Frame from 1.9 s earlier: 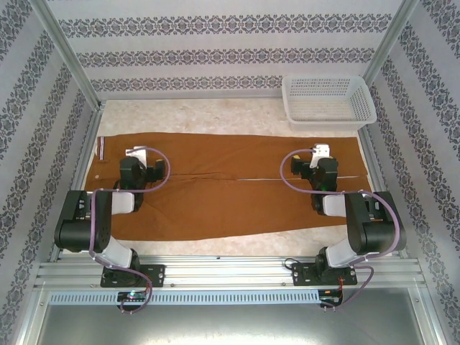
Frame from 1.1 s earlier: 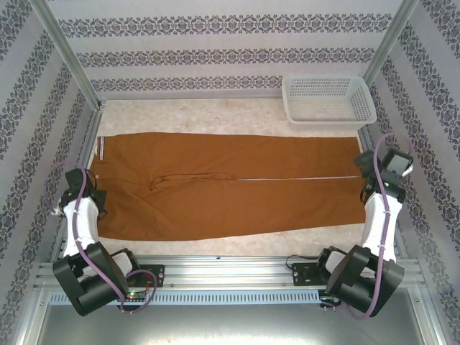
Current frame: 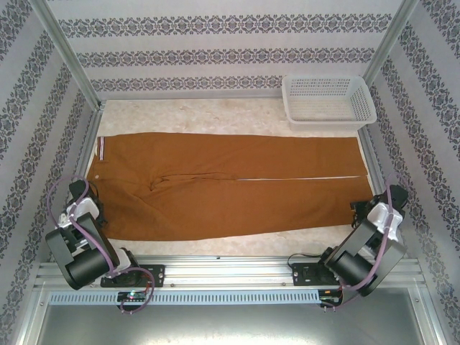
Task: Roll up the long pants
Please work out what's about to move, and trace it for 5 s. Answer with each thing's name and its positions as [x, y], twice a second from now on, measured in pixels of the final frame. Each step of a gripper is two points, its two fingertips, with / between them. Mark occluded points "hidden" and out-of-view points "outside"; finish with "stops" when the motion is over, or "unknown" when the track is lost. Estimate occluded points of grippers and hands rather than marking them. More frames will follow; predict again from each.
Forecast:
brown long pants: [221, 185] [221, 182] [222, 176] [225, 163] [225, 157] [223, 154] [223, 153] [224, 156] [223, 168] [223, 178] [223, 178]
robot's left gripper: [91, 243]/[93, 218] [89, 226]/[89, 225] [87, 213]/[87, 213] [84, 183]/[84, 182] [90, 146]/[90, 145] [89, 144]/[95, 122] [109, 138]/[110, 138] [123, 152]/[124, 152] [112, 177]/[112, 177] [103, 182]/[117, 160] [100, 175]/[115, 153]
robot's right gripper: [354, 211]/[357, 229] [356, 226]/[356, 226] [368, 193]/[368, 193] [367, 162]/[367, 162] [357, 136]/[358, 137] [352, 121]/[366, 137] [355, 126]/[355, 126] [336, 162]/[336, 162] [339, 180]/[339, 180] [353, 157]/[374, 173] [349, 180]/[368, 195]

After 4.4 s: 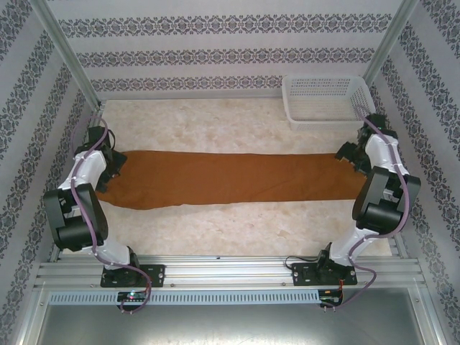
brown long pants: [223, 178] [223, 178] [223, 179] [228, 179] [234, 174] [199, 174] [186, 176] [184, 178] [184, 178] [189, 173] [198, 165]
robot's left gripper: [104, 185]/[118, 165] [101, 177]/[116, 155] [100, 174]/[114, 152] [102, 174]/[116, 152] [110, 165]/[125, 143] [104, 149]/[120, 127] [102, 150]/[118, 128] [103, 153]/[119, 130] [154, 159]/[154, 159] [173, 159]/[173, 159] [213, 133]/[213, 133]
robot's right gripper: [343, 162]/[365, 176] [350, 180]/[369, 195] [352, 181]/[359, 185] [368, 183]/[369, 184] [329, 113]/[329, 114] [180, 131]/[181, 131] [149, 147]/[149, 148] [125, 172]/[143, 179] [222, 142]/[222, 142] [226, 185]/[227, 185] [196, 203]/[197, 203]

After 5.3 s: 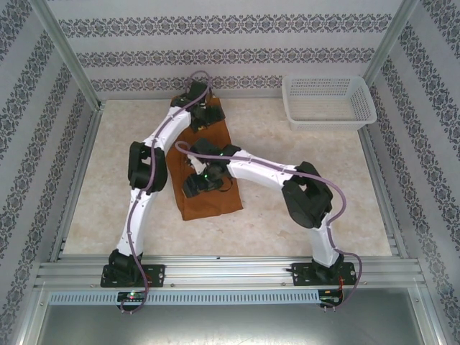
brown long pants: [203, 160] [203, 160] [203, 160] [203, 160] [203, 160] [203, 160] [203, 160] [201, 158] [196, 152] stops
robot's left gripper: [202, 126]/[219, 118] [185, 139]/[188, 137] [171, 190]/[192, 177] [165, 181]/[186, 165] [164, 198]/[180, 178] [164, 197]/[178, 175] [164, 198]/[178, 177] [164, 198]/[178, 176] [166, 198]/[179, 176] [177, 202]/[186, 177] [176, 208]/[182, 183]
robot's right gripper: [190, 194]/[204, 189] [234, 176]/[237, 174] [233, 209]/[248, 191] [235, 208]/[245, 187] [234, 205]/[240, 183] [233, 207]/[239, 185] [230, 215]/[235, 193] [231, 204]/[231, 203] [220, 188]/[221, 188] [218, 176]/[218, 176] [217, 171]/[218, 170]

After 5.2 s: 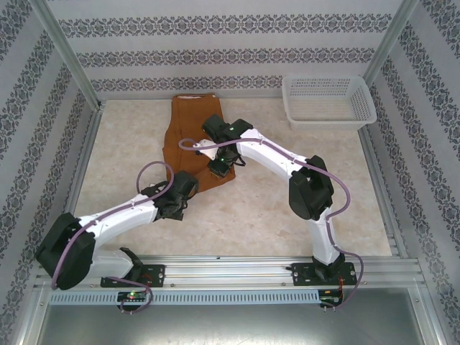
brown long pants: [197, 147] [196, 146] [196, 145] [195, 144] [195, 144] [195, 144] [195, 144] [193, 143] [193, 142] [191, 141] [188, 142]
robot's left gripper: [178, 208]/[184, 183] [171, 169]/[171, 167] [167, 176]/[167, 174] [152, 189]/[158, 166] [149, 162]/[157, 139] [178, 156]/[178, 156] [182, 168]/[182, 168] [172, 161]/[172, 161] [172, 157]/[172, 157] [174, 155]/[174, 155] [154, 141]/[163, 118]
robot's right gripper: [218, 172]/[218, 171] [219, 166]/[222, 163] [217, 166]/[218, 165] [198, 169]/[198, 169] [210, 167]/[210, 167] [207, 151]/[208, 151] [210, 159]/[210, 159] [213, 170]/[213, 169] [200, 192]/[209, 175] [204, 189]/[207, 174] [207, 175]/[207, 174]

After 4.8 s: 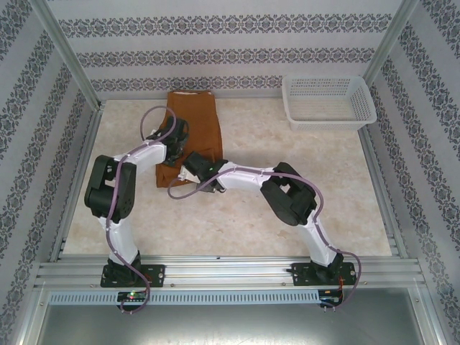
robot's left gripper: [170, 157]/[179, 139] [149, 136]/[159, 113] [145, 137]/[154, 117] [178, 140]/[178, 140] [180, 151]/[180, 151] [170, 149]/[170, 149] [170, 148]/[170, 148] [168, 147]/[168, 147] [152, 139]/[168, 121] [144, 139]/[160, 120] [142, 139]/[158, 121]
robot's right gripper: [208, 176]/[208, 175] [200, 173]/[201, 172] [202, 162]/[202, 162] [202, 163]/[203, 163] [205, 164]/[205, 163] [212, 157]/[223, 150] [200, 167]/[200, 167] [209, 166]/[210, 165] [194, 188]/[203, 168] [199, 184]/[202, 162] [203, 157]/[203, 153]

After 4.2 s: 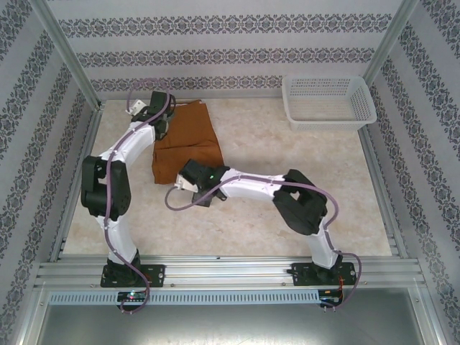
brown long pants: [185, 144] [188, 145] [190, 146] [191, 152] [185, 170] [181, 162] [179, 160] [180, 159] [182, 158] stops
robot's left gripper: [146, 133]/[162, 114] [145, 139]/[160, 120] [139, 139]/[155, 120] [143, 126]/[158, 106] [157, 125]/[157, 125] [145, 119]/[145, 119] [164, 156]/[164, 156] [167, 160]/[167, 160] [164, 161]/[164, 161] [135, 179]/[135, 179] [135, 175]/[135, 175]
robot's right gripper: [201, 196]/[206, 174] [197, 177]/[199, 155] [206, 154]/[206, 153] [206, 174]/[206, 173] [200, 178]/[200, 176] [196, 177]/[196, 176] [194, 175]/[194, 175] [197, 173]/[197, 172] [196, 177]/[201, 172] [210, 154]/[220, 143] [217, 194]/[226, 177]

